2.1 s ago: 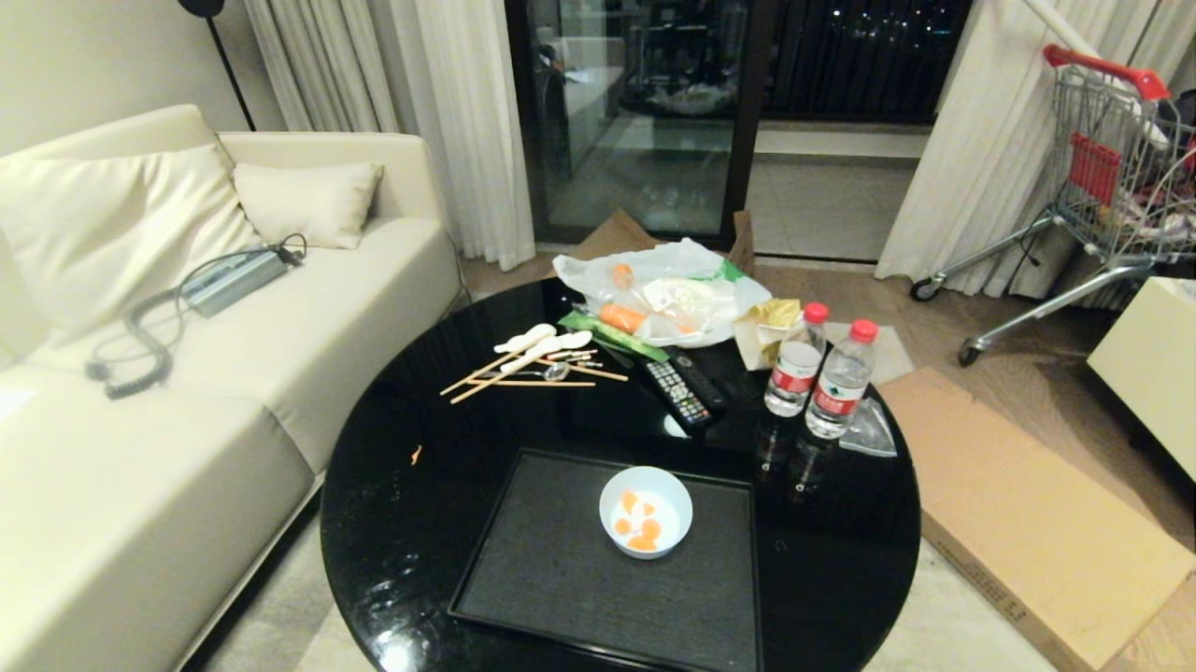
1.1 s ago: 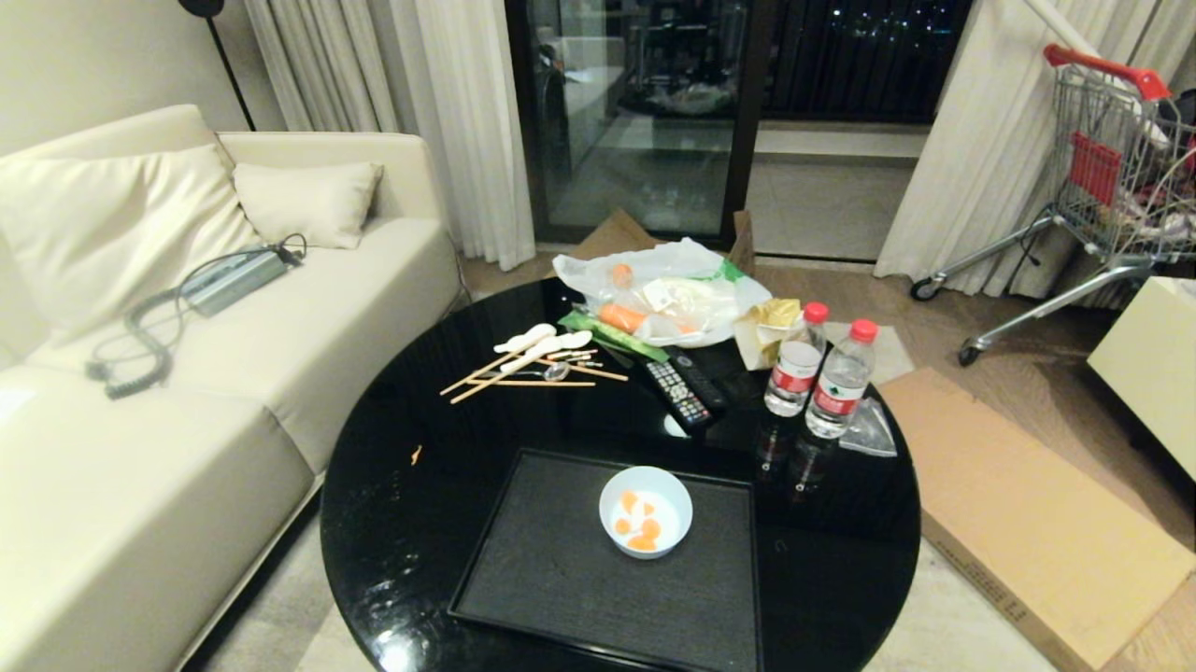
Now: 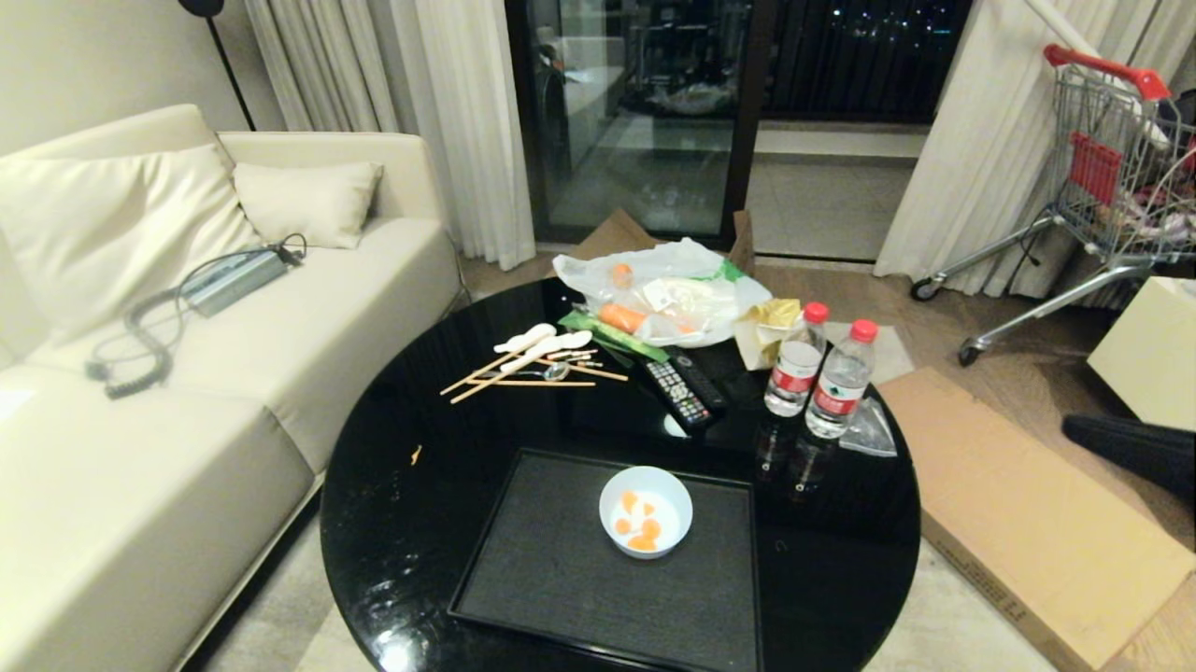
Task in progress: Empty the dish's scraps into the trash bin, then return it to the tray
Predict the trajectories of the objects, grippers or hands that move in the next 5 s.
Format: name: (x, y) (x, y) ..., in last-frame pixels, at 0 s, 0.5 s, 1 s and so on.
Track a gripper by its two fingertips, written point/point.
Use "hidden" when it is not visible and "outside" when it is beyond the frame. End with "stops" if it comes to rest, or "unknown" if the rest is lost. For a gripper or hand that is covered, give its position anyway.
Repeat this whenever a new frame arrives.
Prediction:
robot's right gripper: (1050, 425)/(1051, 424) (800, 402)/(801, 401) (725, 442)/(726, 441) (670, 474)/(707, 456) (647, 497)/(709, 475) (644, 513)/(711, 491) (643, 517)/(713, 500) (649, 519)/(701, 507) (672, 514)/(674, 514) (670, 511)/(672, 511) (684, 496)/(686, 496)

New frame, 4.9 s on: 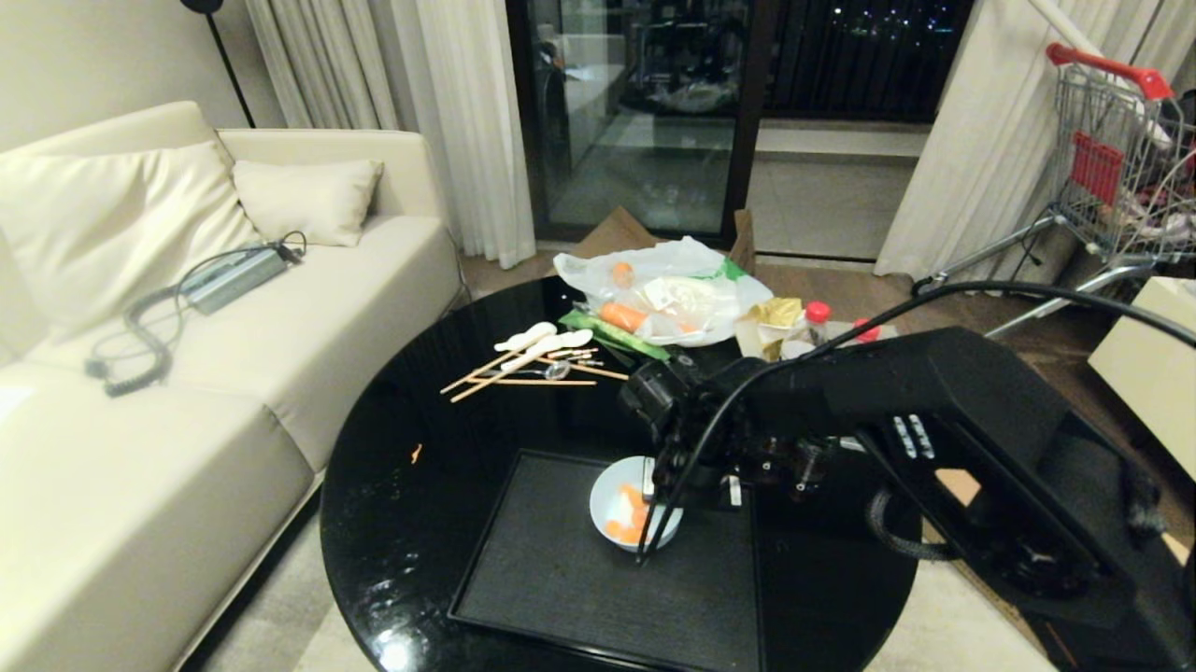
light blue bowl: (637, 504) (702, 485) (815, 499) (932, 516) (974, 551) (1011, 588) (1016, 594) (1014, 593) (1011, 592) (1012, 584) (1014, 578)
orange carrot scraps: (628, 519) (695, 498) (803, 511) (914, 527) (949, 562) (979, 598) (983, 604) (980, 602) (977, 601) (978, 593) (979, 587)
robot's right gripper: (680, 500)/(682, 500) (748, 485)/(750, 485) (864, 470)/(866, 471) (994, 531)/(997, 533) (1069, 609)/(1073, 610) (1081, 623)/(1084, 625) (1079, 623)/(1082, 624) (1071, 618)/(1075, 620) (1070, 619)/(1073, 620) (1069, 614)/(1073, 615) (1074, 606)/(1077, 607)

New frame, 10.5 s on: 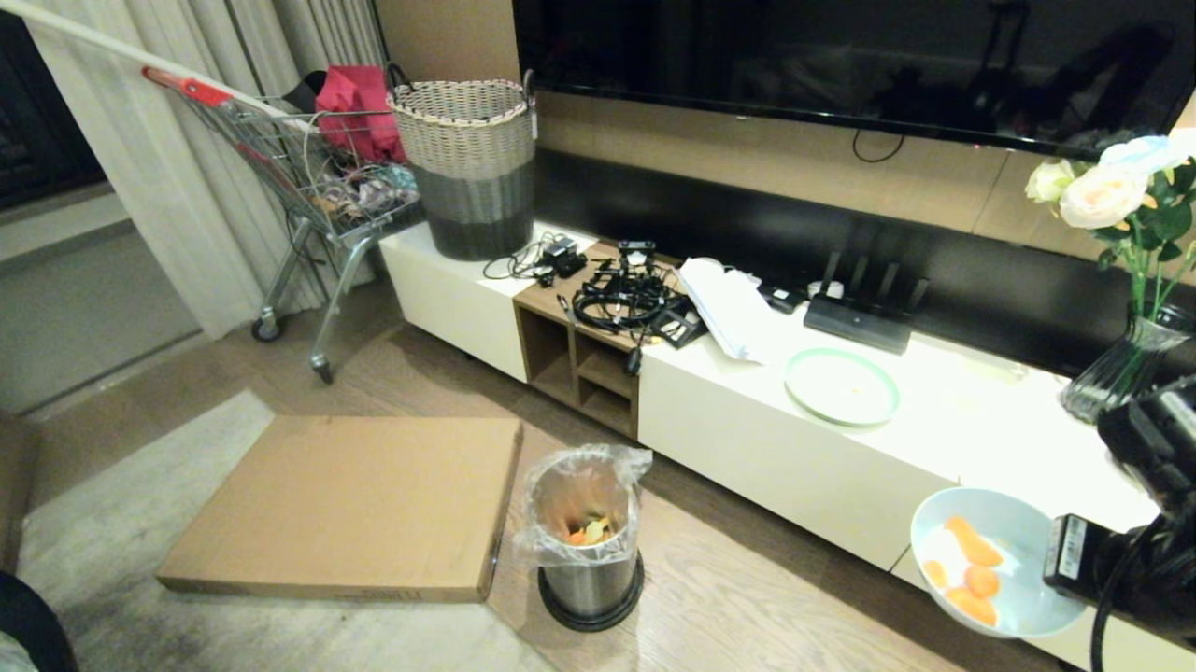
light blue bowl: (1000, 564) (996, 564) (992, 564) (987, 561) (955, 533) (910, 498) (884, 486) (859, 452) (786, 397) (713, 341) (653, 302)
orange carrot scraps: (966, 573) (963, 573) (960, 573) (956, 570) (924, 543) (880, 509) (854, 497) (829, 463) (761, 408) (693, 354) (636, 311)
robot's right gripper: (1058, 586)/(1061, 588) (1058, 589)/(1061, 591) (1049, 586)/(1052, 588) (1047, 585)/(1050, 586) (1014, 561)/(1017, 562) (962, 512)/(965, 513) (937, 508)/(940, 509) (908, 462)/(911, 463) (831, 353)/(834, 353) (731, 310)/(733, 310) (705, 323)/(707, 323)

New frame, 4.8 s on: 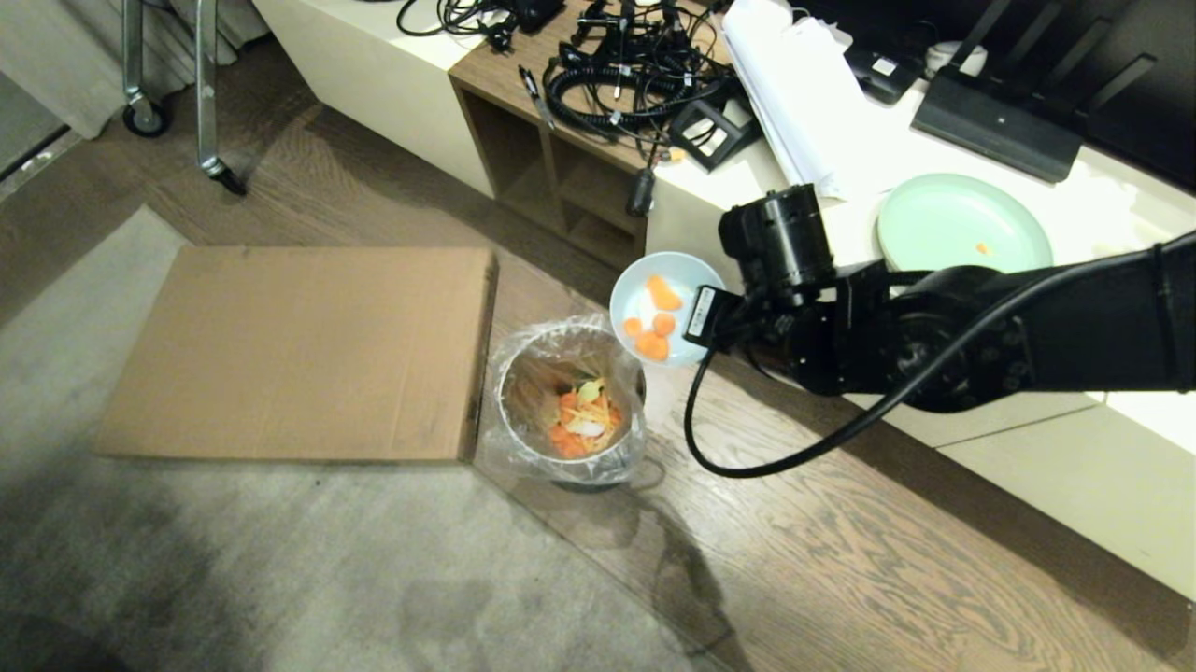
light blue bowl: (669, 308) (628, 294) (579, 315) (565, 357) (583, 318) (562, 328) (559, 332) (567, 314) (541, 306) (532, 300) (528, 253)
orange carrot scraps: (652, 321) (611, 299) (564, 313) (554, 357) (579, 324) (563, 335) (565, 338) (580, 326) (565, 352) (563, 367) (566, 374)
robot's right gripper: (713, 323)/(715, 323) (671, 297)/(674, 297) (625, 304)/(627, 303) (610, 340)/(612, 339) (635, 295)/(637, 294) (603, 285)/(605, 284) (589, 303)/(591, 302) (601, 272)/(602, 271) (571, 261)/(572, 259) (558, 265)/(559, 263) (562, 203)/(564, 201)

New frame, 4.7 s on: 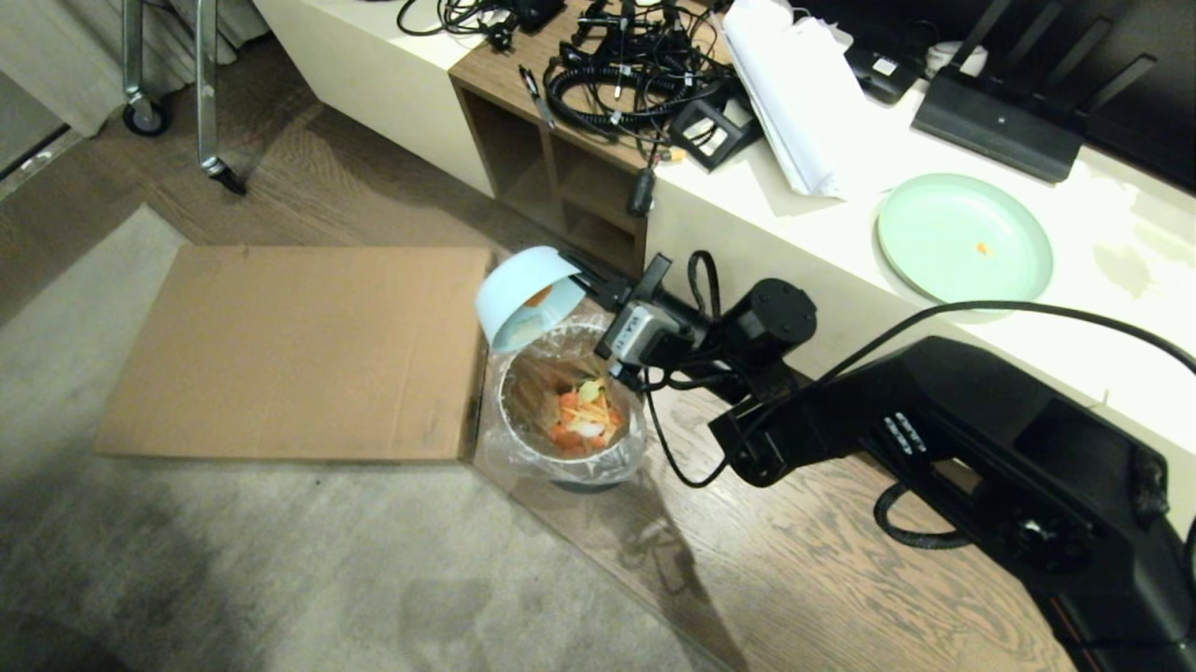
light blue bowl: (531, 299) (527, 230) (502, 213) (517, 211) (546, 226) (633, 323) (720, 374) (836, 501) (978, 588) (1093, 636) (1127, 670)
orange carrot scraps: (564, 371) (566, 375) (566, 380) (572, 399) (577, 418) stops
robot's right gripper: (559, 256)/(560, 254) (563, 185)/(564, 182) (541, 165)/(543, 162) (544, 159)/(546, 157) (582, 188)/(584, 187) (672, 289)/(673, 287) (758, 355)/(760, 355) (884, 512)/(886, 512) (1029, 592)/(1032, 592) (1147, 663)/(1149, 663) outside

